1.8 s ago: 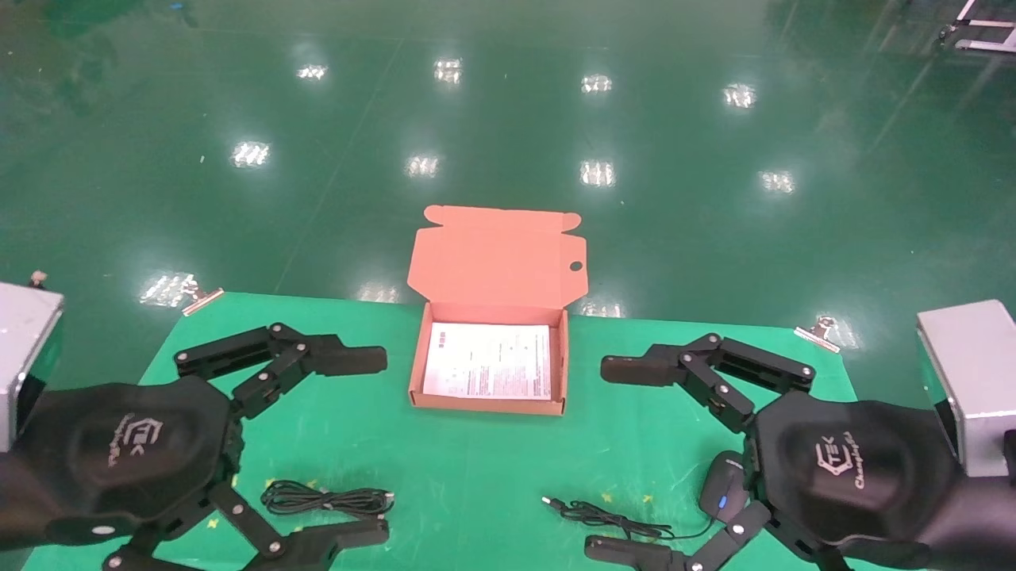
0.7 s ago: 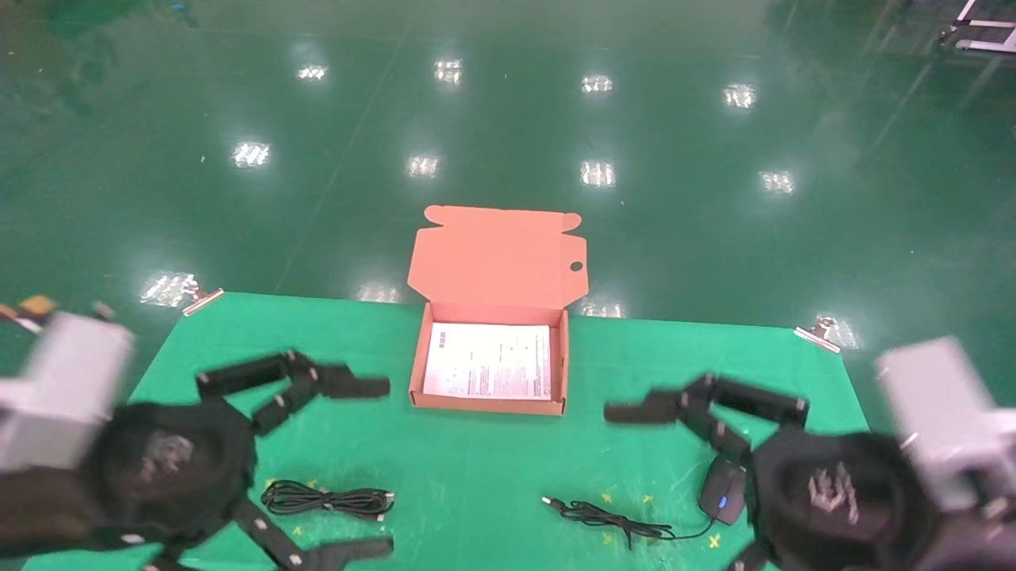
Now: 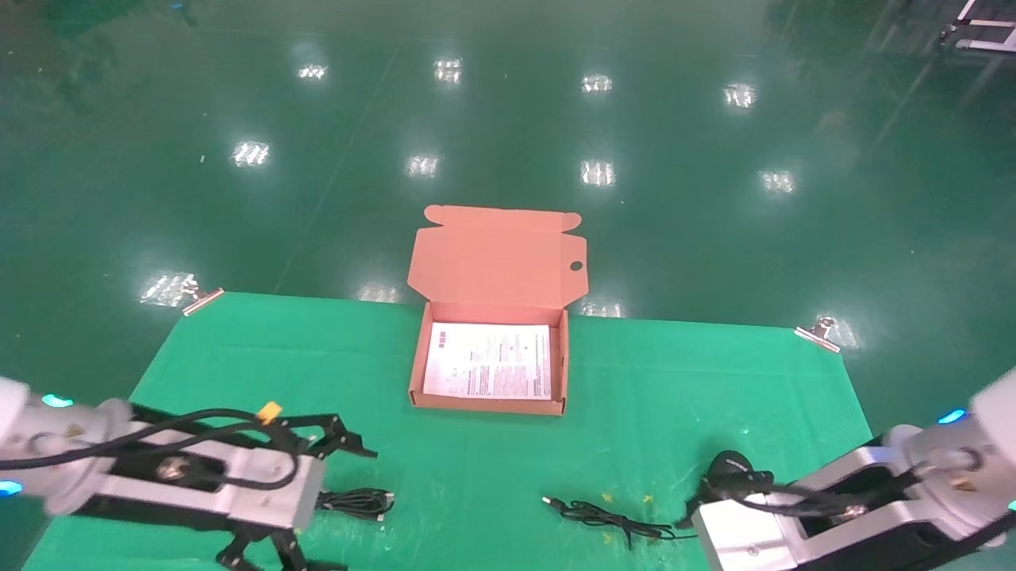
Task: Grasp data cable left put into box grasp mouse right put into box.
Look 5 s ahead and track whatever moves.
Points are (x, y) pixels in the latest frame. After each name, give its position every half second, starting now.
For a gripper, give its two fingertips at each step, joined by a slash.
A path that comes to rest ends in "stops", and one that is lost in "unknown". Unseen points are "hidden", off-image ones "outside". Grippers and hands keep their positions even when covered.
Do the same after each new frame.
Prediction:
black coiled data cable: (327, 500) (327, 500) (327, 500) (327, 500) (327, 500) (327, 500) (327, 500) (327, 501) (327, 503) (322, 439) (364, 274)
black wired mouse: (724, 487) (724, 487) (724, 487) (724, 487) (724, 487) (724, 487) (724, 487) (724, 487) (724, 487) (706, 462) (571, 235)
robot's left gripper: outside/(363, 487) outside/(337, 498) (319, 556)/(325, 489) (328, 542)/(325, 481) (326, 540)/(322, 482) (319, 542)/(315, 483) (320, 539)/(316, 486) (322, 532)/(319, 495) (323, 522)/(322, 506) (322, 439)/(321, 430) (351, 291)/(349, 283)
robot's right gripper: outside/(708, 564) outside/(733, 541) outside/(689, 514) (674, 563)/(656, 494) (651, 563)/(636, 497) outside/(636, 509) outside/(636, 513) (645, 561)/(636, 522) (641, 549)/(638, 535) (642, 441)/(641, 436) (577, 225)/(576, 221)

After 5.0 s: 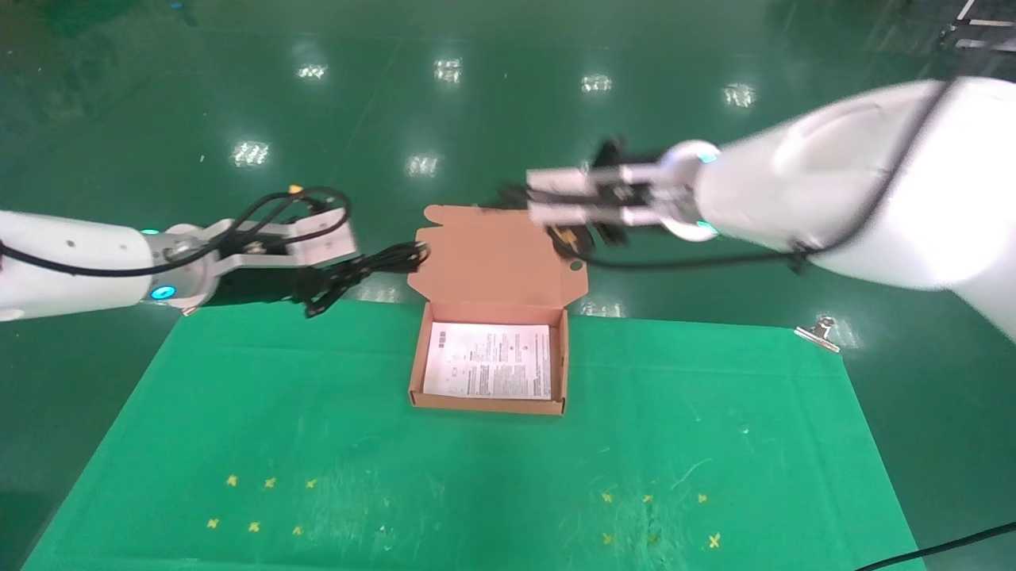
black coiled data cable: (364, 274) (342, 257) (320, 240) (301, 233) (295, 233) (295, 233) (315, 240) (351, 256) (418, 291) (484, 327) (480, 327)
black wired mouse: (571, 235) (551, 254) (531, 273) (512, 299) (476, 330) (465, 357) (477, 367) stops
robot's left gripper: (351, 291)/(349, 283) (369, 217)/(368, 208) (329, 229)/(327, 221) (275, 248)/(273, 240) (274, 248)/(272, 240) (274, 248)/(272, 240) (278, 250)/(276, 242) (338, 274)/(337, 266) (427, 318)/(426, 311) (465, 336)/(465, 329) (472, 346)/(472, 338)
robot's right gripper: (577, 225)/(576, 221) (501, 131)/(501, 126) (491, 171)/(490, 167) (477, 244)/(476, 240) (454, 286)/(454, 283) (485, 335)/(486, 331) (496, 355)/(497, 351) (518, 339)/(522, 322) (606, 317)/(617, 276) (653, 331)/(669, 271) (662, 333)/(679, 271)

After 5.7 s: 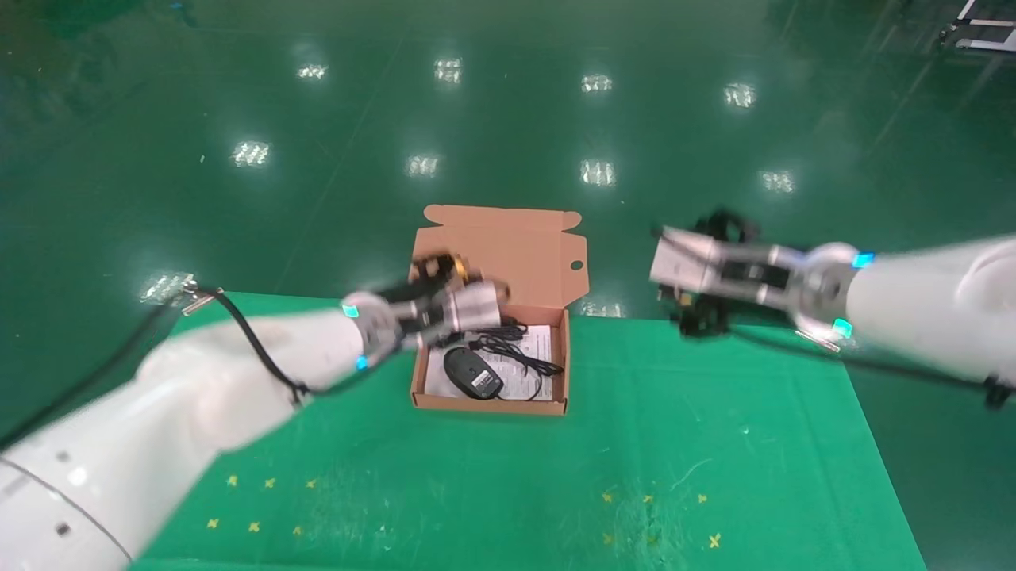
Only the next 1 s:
robot's left gripper: (461, 313)/(458, 287) (424, 224)/(403, 174) (419, 296)/(388, 246)
robot's right gripper: (665, 306)/(682, 242) (690, 247)/(701, 177) (652, 357)/(667, 291)

